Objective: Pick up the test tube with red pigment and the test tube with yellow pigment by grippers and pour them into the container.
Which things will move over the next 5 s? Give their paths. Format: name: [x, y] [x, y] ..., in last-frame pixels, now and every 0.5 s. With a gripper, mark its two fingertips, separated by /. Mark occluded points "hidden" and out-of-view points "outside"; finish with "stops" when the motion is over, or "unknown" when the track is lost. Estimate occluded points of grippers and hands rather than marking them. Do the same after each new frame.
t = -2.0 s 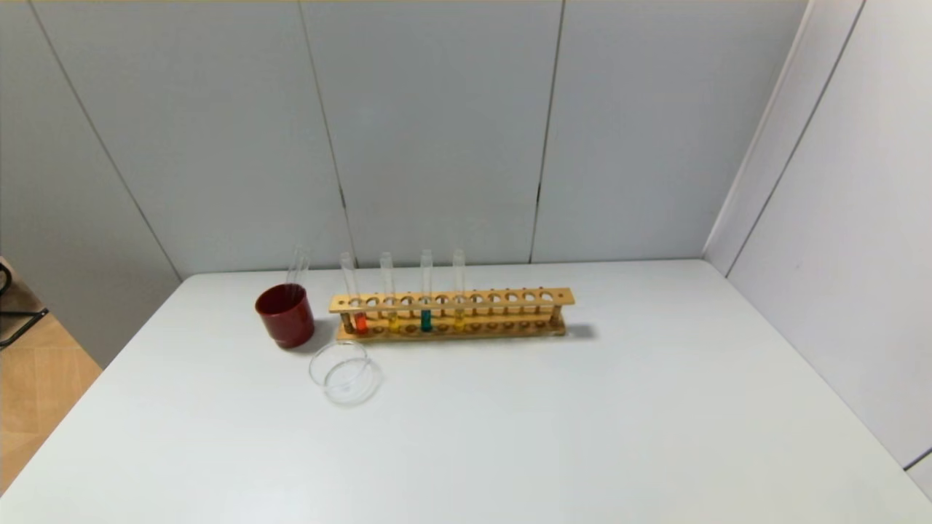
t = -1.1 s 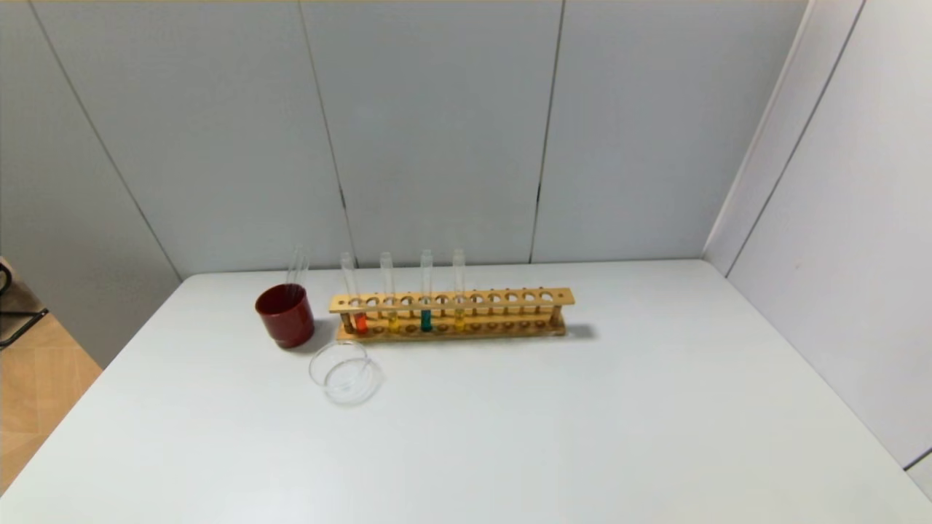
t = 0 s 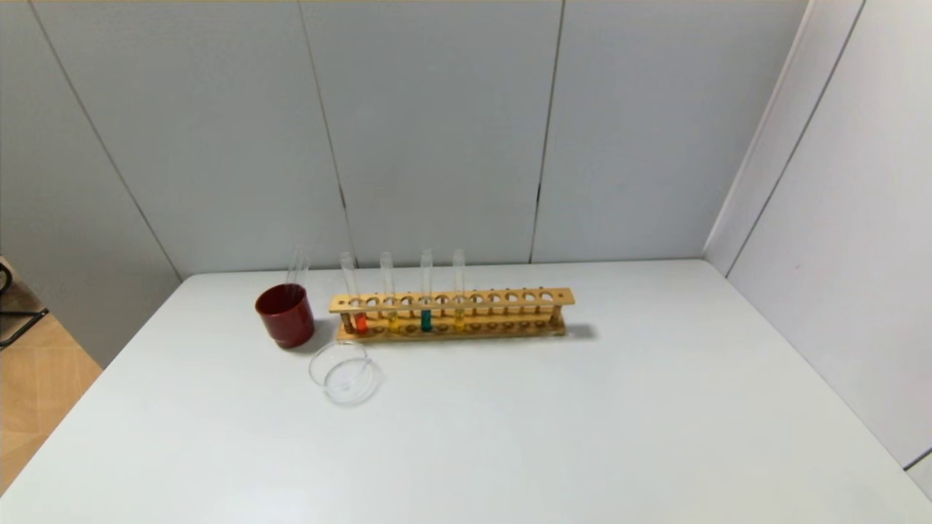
test tube with red pigment: [354, 294] [354, 294] [354, 294] [354, 294] [354, 294] [354, 294] [354, 294] [354, 294] [354, 294] [354, 293] [350, 263]
robot's left gripper: outside [48, 255]/[134, 289] [177, 242]/[243, 265] [231, 263]/[288, 282] [273, 270]/[324, 286] [298, 277]/[345, 290] [318, 272]/[363, 285] [331, 274]/[376, 286] [342, 279]/[368, 286] [355, 282]/[362, 284] [349, 244]/[356, 246]

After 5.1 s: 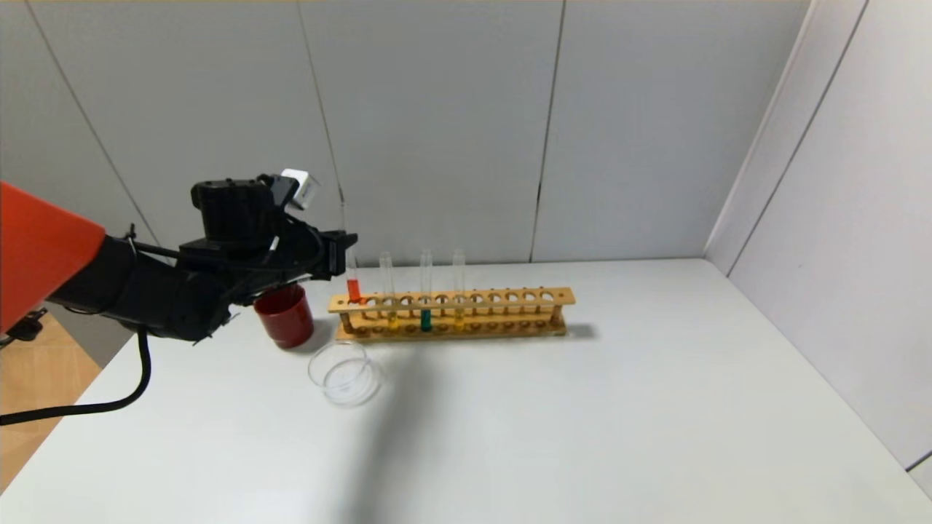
test tube with red pigment: [349, 256] [316, 200] [226, 250] [217, 307] [221, 334] [231, 347] [253, 348] [268, 347] [275, 345] stops
robot's left gripper: [347, 234]/[354, 235] [310, 171]/[319, 173] [231, 236]/[241, 242] [232, 292]/[240, 300] [242, 329]/[248, 337] [254, 335]/[259, 344] [271, 329]/[274, 338] [278, 329]/[280, 339] [281, 332]/[282, 342] stops

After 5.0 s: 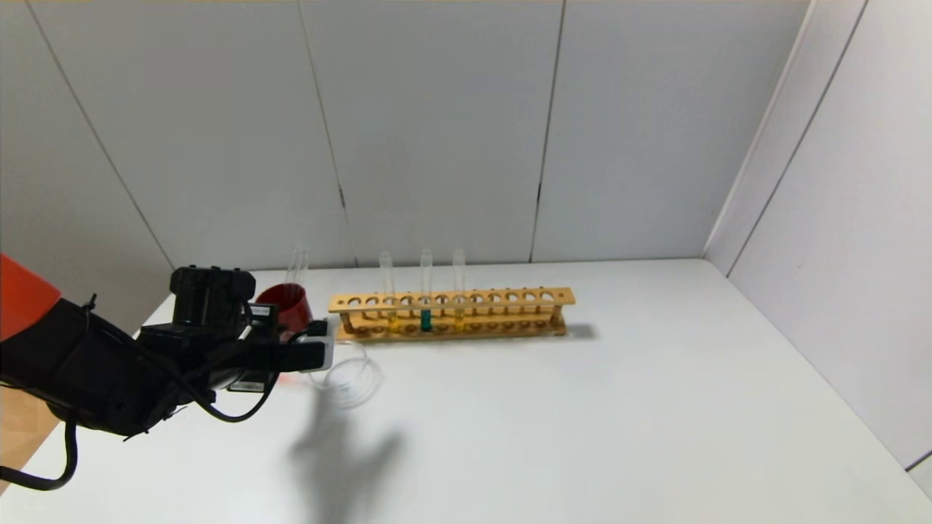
test tube with red pigment: [280, 342] [284, 339] [285, 337] [290, 332] [293, 328] [293, 324] [291, 323] [286, 318] stops
robot's left gripper: [285, 335]/[285, 344] [287, 333]/[286, 342] [293, 334]/[291, 344] [299, 333]/[297, 342] [304, 332]/[301, 342] [305, 332]/[302, 341] [302, 330]/[299, 339] [301, 326]/[297, 335] stops

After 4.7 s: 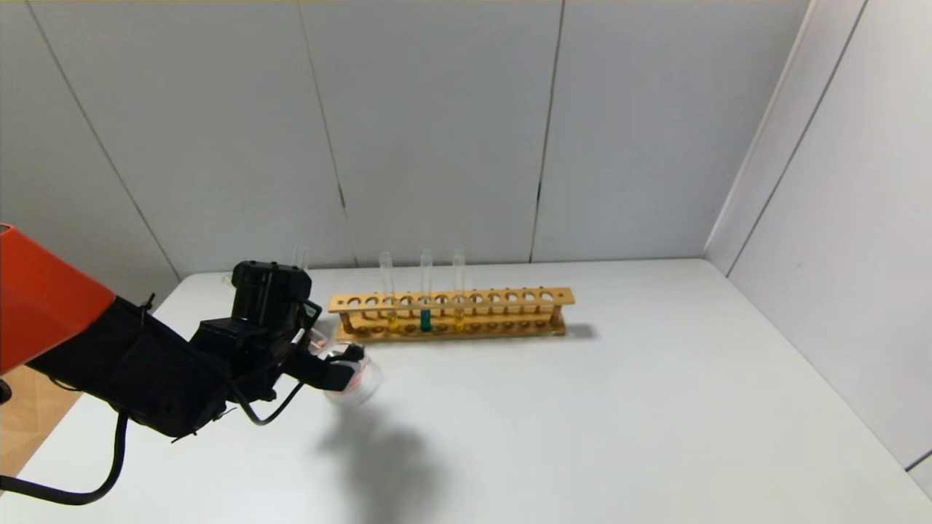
test tube with red pigment: [282, 313] [282, 312] [279, 305] [280, 298] [281, 290] [281, 281] [281, 277] [275, 265] [248, 290] [250, 320] [260, 311]
robot's left gripper: [301, 322]/[295, 330] [301, 320]/[296, 329] [296, 315]/[290, 323] [299, 304]/[292, 312] [299, 303]/[292, 310] [300, 289]/[291, 295] [298, 287]/[290, 293] [298, 284]/[290, 291] [280, 289]/[276, 298] [258, 316]/[264, 325] [261, 286]/[273, 289]

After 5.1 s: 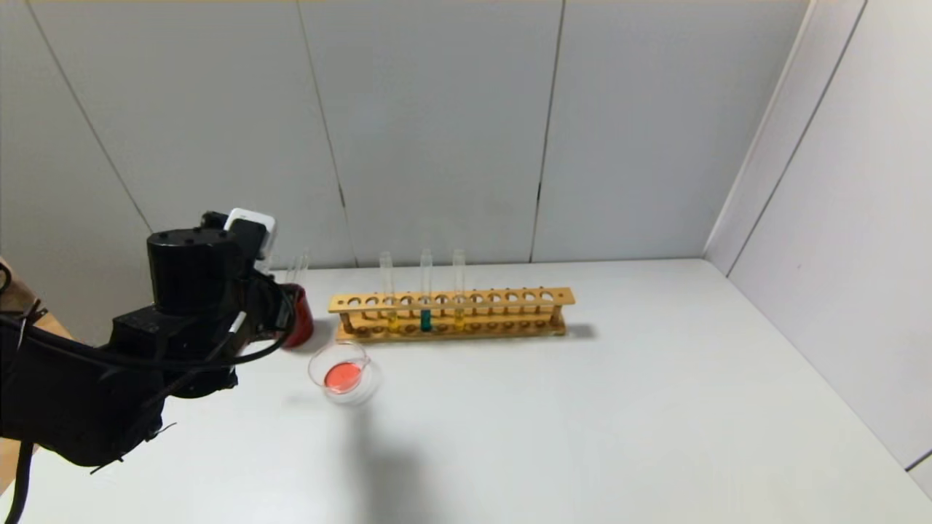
test tube with red pigment: [258, 304] [252, 264] [259, 253] [265, 258] [267, 265] [268, 276] [269, 290] [269, 294] [269, 294] hidden hidden
robot's left gripper: [257, 278]/[269, 280] [240, 240]/[252, 240] [261, 238]/[271, 237] [264, 243]/[274, 242] [265, 251]/[275, 250] [251, 259]/[290, 257] [237, 233]/[304, 231] [256, 228]/[327, 243] [295, 291]/[352, 309] [321, 291]/[373, 310] [345, 281]/[394, 298]

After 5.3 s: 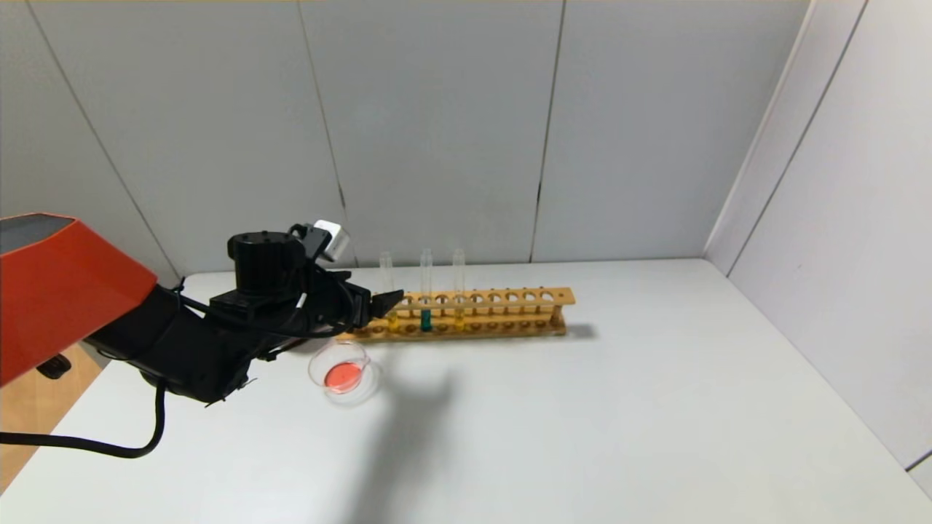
test tube with yellow pigment: [390, 293] [390, 293] [390, 293] [390, 290] [386, 263] [361, 216] [308, 222] [251, 289] [252, 336] [253, 340] [250, 333]
robot's left gripper: [353, 278]/[400, 294] [365, 277]/[411, 292] [374, 278]/[410, 290] [394, 281]/[401, 283] [392, 260]/[399, 262] [368, 182]/[377, 184] [308, 211]/[317, 216] [273, 274]/[281, 282] [282, 319]/[287, 328] [282, 321]/[284, 330] [276, 318]/[277, 328]

